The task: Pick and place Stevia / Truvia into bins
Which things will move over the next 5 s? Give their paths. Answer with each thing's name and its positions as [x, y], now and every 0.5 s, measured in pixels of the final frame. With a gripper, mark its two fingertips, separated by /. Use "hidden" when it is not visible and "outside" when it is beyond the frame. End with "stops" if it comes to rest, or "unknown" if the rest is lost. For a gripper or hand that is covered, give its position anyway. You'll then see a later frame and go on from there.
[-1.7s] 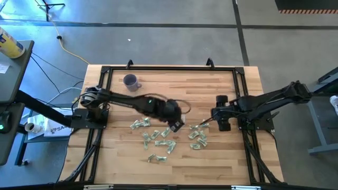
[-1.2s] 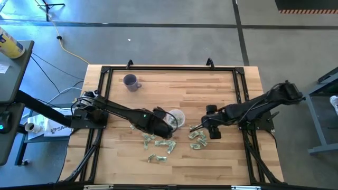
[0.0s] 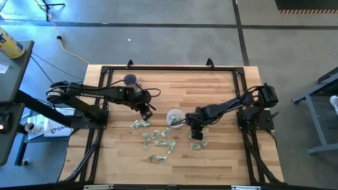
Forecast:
green sweetener packet: [140, 125] [140, 125] [140, 125] hidden hidden hidden hidden hidden hidden hidden [175, 120]
robot's left gripper: [147, 107]/[150, 111] [145, 105]/[148, 108] [137, 108]/[140, 111] [139, 116]/[144, 124] [132, 122]/[137, 126] [132, 126]/[136, 131] [132, 125]/[133, 127] [145, 124]/[145, 124] [173, 114]/[173, 115] [164, 117]/[167, 121] [137, 126]/[142, 130]
robot's right gripper: [195, 127]/[195, 125] [184, 112]/[184, 111] [176, 117]/[177, 113] [190, 117]/[190, 108] [195, 121]/[194, 112] [194, 119]/[194, 110] [194, 116]/[195, 107] [194, 115]/[195, 105] [201, 120]/[202, 110] [205, 120]/[207, 110] [197, 115]/[198, 106]

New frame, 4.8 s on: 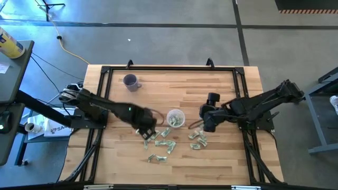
green sweetener packet: [139, 129] hidden hidden hidden hidden hidden hidden hidden [175, 118] stops
green sweetener packet: [194, 135] [194, 135] [194, 135] [194, 135] [194, 135] [194, 135] [194, 135] [194, 135] [195, 134] [201, 130] [205, 121]
robot's left gripper: [141, 124]/[145, 129] [136, 126]/[143, 130] [136, 127]/[140, 130] [140, 128]/[140, 128] [155, 122]/[156, 123] [172, 116]/[173, 116] [174, 117]/[177, 120] [162, 115]/[164, 119] [153, 101]/[156, 104] [142, 92]/[145, 95] [132, 89]/[135, 92]
robot's right gripper: [201, 116]/[202, 106] [196, 115]/[197, 106] [195, 112]/[197, 103] [196, 114]/[198, 105] [206, 119]/[207, 109] [211, 125]/[212, 115] [210, 129]/[210, 119] [201, 131]/[200, 122] [195, 137]/[192, 129] [193, 134]/[192, 130] [193, 114]/[193, 113]

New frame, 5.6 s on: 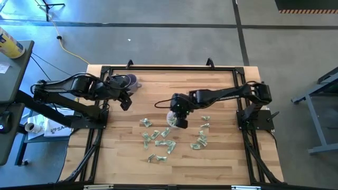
robot's left gripper: [130, 90]/[133, 93] [132, 94]/[136, 97] [137, 96]/[140, 99] [137, 95]/[140, 99] [137, 95]/[140, 99] [137, 95]/[141, 99] [138, 95]/[141, 98] [137, 86]/[140, 90] [138, 83]/[142, 86] [141, 81]/[144, 85] [142, 85]/[145, 87]
robot's right gripper: [175, 117]/[175, 115] [175, 123]/[175, 118] [173, 122]/[173, 118] [175, 121]/[175, 117] [181, 121]/[180, 116] [197, 116]/[196, 112] [204, 119]/[206, 114] [203, 120]/[205, 113] [205, 120]/[207, 114] [205, 117]/[205, 115] [194, 111]/[194, 111]

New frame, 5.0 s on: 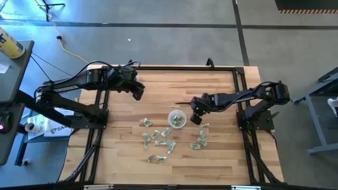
green sweetener packet: [205, 126] [205, 126] [205, 126] [205, 126] hidden hidden hidden [176, 121] stops
robot's left gripper: [142, 85]/[145, 87] [142, 93]/[146, 96] [137, 101]/[141, 104] [144, 110]/[147, 114] [151, 124]/[154, 128] [153, 120]/[157, 124] [150, 112]/[153, 115] [138, 108]/[142, 111] [134, 116]/[137, 119] [146, 117]/[148, 121] [154, 120]/[155, 124]
robot's right gripper: [194, 111]/[194, 111] [177, 112]/[177, 112] [176, 120]/[176, 116] [181, 125]/[180, 116] [206, 128]/[204, 120] [204, 130]/[203, 122] [202, 123]/[202, 122] [182, 115]/[182, 115] [176, 118]/[177, 115] [190, 122]/[189, 111] [202, 142]/[203, 133]

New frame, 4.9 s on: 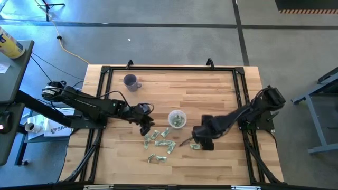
robot's left gripper: [154, 120]/[155, 124] [154, 120]/[155, 124] [154, 117]/[155, 120] [153, 115]/[155, 119] [142, 115]/[145, 118] [139, 120]/[142, 123] [154, 128]/[155, 133] [165, 129]/[168, 135] [163, 128]/[167, 134] [162, 127]/[162, 127] [174, 118]/[175, 118]
robot's right gripper: [203, 139]/[203, 130] [197, 140]/[202, 134] [202, 137]/[208, 133] [203, 127]/[203, 127] [181, 117]/[181, 117] [184, 121]/[187, 114] [201, 137]/[203, 126] [207, 142]/[212, 131] [209, 141]/[214, 131] [207, 137]/[212, 127] [205, 131]/[210, 121]

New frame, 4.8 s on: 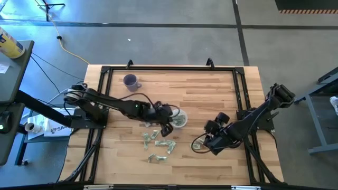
green sweetener packet: [202, 142] [202, 142] [202, 142] [202, 142] [202, 142] [202, 142] [202, 142] [202, 142] hidden [176, 121] [176, 120]
robot's left gripper: [173, 120]/[173, 120] [179, 115]/[179, 115] [180, 116]/[180, 118] [176, 122]/[179, 129] [152, 124]/[156, 130] [149, 114]/[152, 120] [149, 113]/[152, 119] [152, 115]/[155, 121] [147, 108]/[149, 113] [139, 109]/[141, 114] [135, 113]/[137, 117]
robot's right gripper: [205, 132]/[211, 122] [204, 131]/[210, 120] [203, 132]/[208, 121] [204, 137]/[207, 125] [201, 145]/[204, 134] [200, 144]/[202, 134] [200, 143]/[203, 132] [203, 143]/[206, 136] [203, 138]/[203, 138] [183, 119]/[183, 119] [176, 120]/[178, 116]

